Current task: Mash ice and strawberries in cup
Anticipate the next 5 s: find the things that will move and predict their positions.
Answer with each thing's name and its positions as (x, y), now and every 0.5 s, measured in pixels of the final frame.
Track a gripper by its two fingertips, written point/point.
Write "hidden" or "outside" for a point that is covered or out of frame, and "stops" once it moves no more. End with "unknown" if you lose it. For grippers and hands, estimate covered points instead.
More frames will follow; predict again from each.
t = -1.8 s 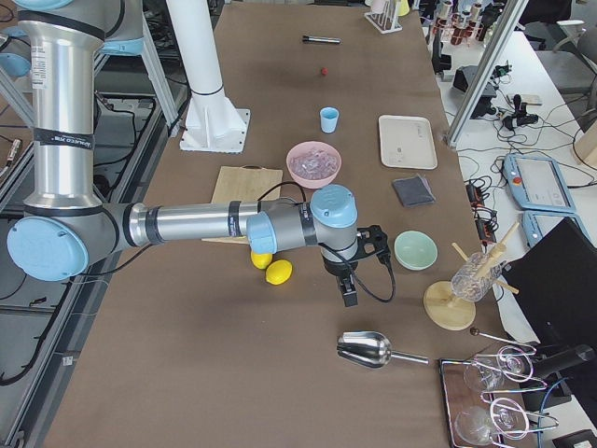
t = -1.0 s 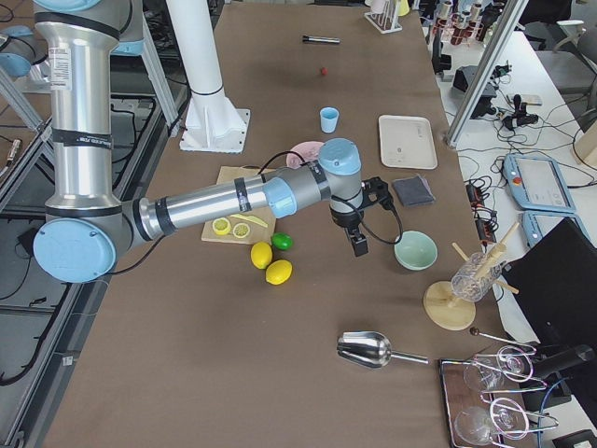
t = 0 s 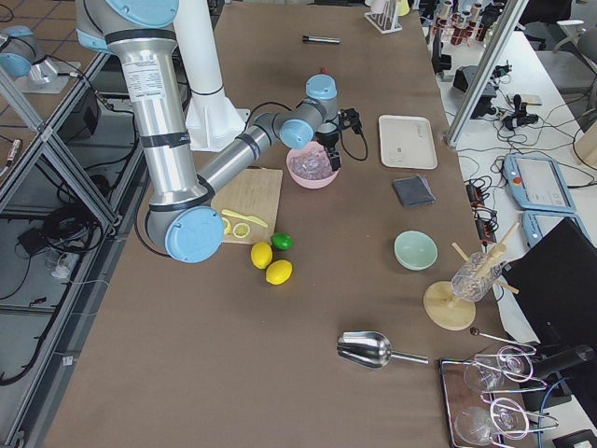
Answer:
robot's right gripper: (327, 151)/(335, 170) (309, 145)/(318, 162) (303, 150)/(311, 165) (301, 152)/(309, 165) (303, 157)/(309, 168) (305, 159)/(310, 167) (309, 160)/(312, 164) (314, 150)/(317, 155) (322, 126)/(324, 130) (330, 106)/(332, 110) (333, 102)/(335, 106)

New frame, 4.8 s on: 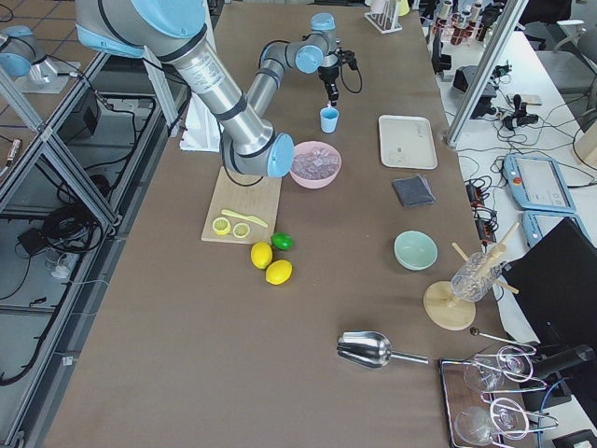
robot's right gripper: (331, 102)/(333, 106) (335, 103)/(336, 107) (333, 104)/(335, 109) (329, 101)/(335, 113) (326, 117)/(334, 131) (320, 145)/(330, 158) (314, 151)/(324, 164) (312, 156)/(320, 165) (317, 162)/(319, 165) (324, 151)/(327, 154) (330, 126)/(332, 129)

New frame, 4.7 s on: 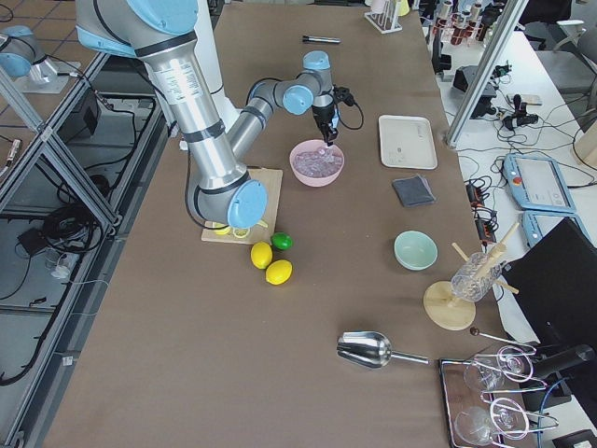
robot's right gripper: (327, 142)/(330, 145) (331, 118)/(333, 121) (330, 100)/(332, 103) (330, 100)/(331, 103) (327, 98)/(332, 108) (324, 120)/(332, 133) (316, 146)/(326, 159) (318, 156)/(327, 169) (318, 157)/(327, 170) (325, 141)/(334, 155) (331, 143)/(340, 157)

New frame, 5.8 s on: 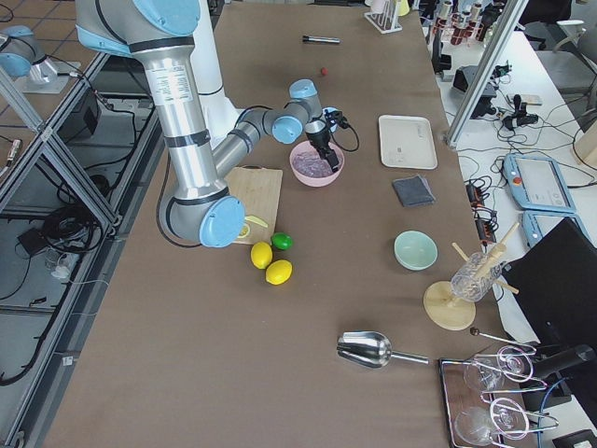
robot's right gripper: (324, 159)/(335, 171) (315, 160)/(326, 172) (309, 159)/(320, 170) (311, 164)/(317, 170) (310, 168)/(316, 174) (310, 170)/(315, 175) (311, 171)/(314, 173) (316, 163)/(318, 165) (310, 157)/(314, 161) (307, 160)/(311, 166) (304, 162)/(309, 167)

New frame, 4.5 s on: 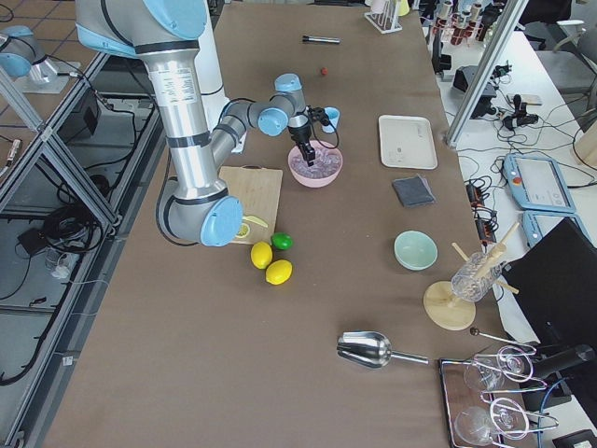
clear ice cube: (305, 169) (305, 169) (304, 169) (302, 170) (303, 164) (309, 145) (316, 127) (325, 115) (330, 107) hidden hidden
robot's right gripper: (307, 160)/(311, 166) (304, 162)/(309, 167) (299, 163)/(305, 170) (301, 167)/(305, 172) (303, 167)/(306, 171) (308, 154)/(310, 158) (321, 122)/(323, 125) (333, 106)/(334, 109) (334, 105)/(335, 108) stops

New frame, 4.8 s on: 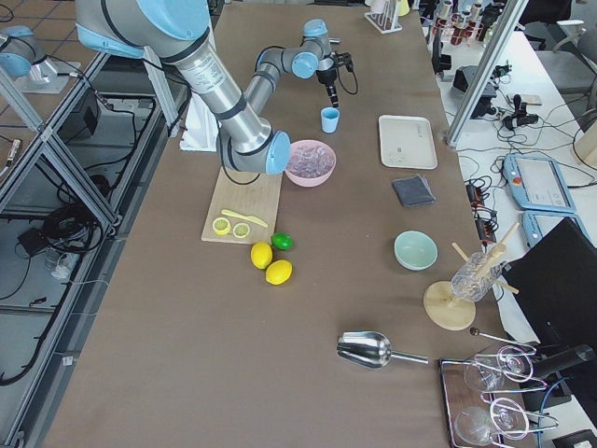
robot's left gripper: outside outside outside outside/(333, 7) (328, 26)/(329, 34) (327, 39)/(327, 47) (327, 49)/(326, 58) (327, 60)/(324, 70) (328, 66)/(326, 75) (325, 70)/(324, 76) (322, 76)/(322, 79)
robot's right gripper: (334, 103)/(336, 107) (337, 104)/(341, 112) (345, 129)/(354, 143) (357, 164)/(370, 181) (361, 202)/(380, 221) (353, 248)/(374, 271) (336, 281)/(358, 309) (328, 288)/(350, 316) stops

